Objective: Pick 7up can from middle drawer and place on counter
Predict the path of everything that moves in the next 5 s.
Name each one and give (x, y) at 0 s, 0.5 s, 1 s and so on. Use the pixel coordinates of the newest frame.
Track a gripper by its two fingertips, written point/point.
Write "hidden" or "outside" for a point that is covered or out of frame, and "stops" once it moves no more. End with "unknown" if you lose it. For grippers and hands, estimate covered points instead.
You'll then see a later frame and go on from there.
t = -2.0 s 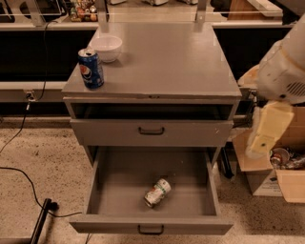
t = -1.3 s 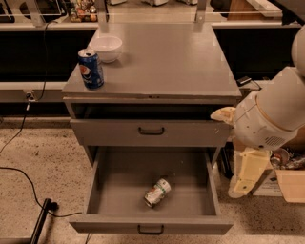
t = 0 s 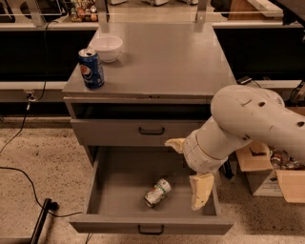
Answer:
white and green 7up can: (157, 193) (157, 193) (157, 193) (157, 193) (157, 193) (157, 193) (157, 193) (157, 193) (158, 195) (159, 194) (163, 186)
robot gripper with yellow fingers: (165, 143)/(195, 208) (161, 147)/(189, 207) (156, 151)/(184, 206) (155, 155)/(181, 205) (153, 158)/(179, 204) (152, 163)/(178, 204) (151, 169)/(180, 205) (148, 173)/(178, 206) (150, 179)/(172, 203) (155, 182)/(168, 198) (160, 173)/(172, 193)

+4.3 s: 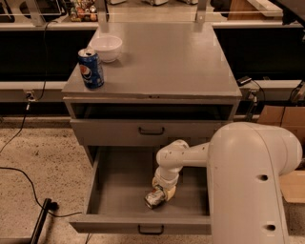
white and green 7up can: (158, 196) (162, 188) (166, 180) (172, 167) (183, 145) (189, 117) (193, 89) (190, 74) (188, 72) stops
robot gripper with yellow fingers: (153, 184)/(167, 200) (158, 176)/(171, 194) (164, 168)/(174, 189) (172, 155)/(181, 178) (184, 132)/(193, 157) (191, 104)/(201, 130) (196, 76)/(204, 102) (195, 61)/(201, 88) (194, 59)/(198, 86) (193, 59)/(196, 86) (192, 60)/(195, 86)

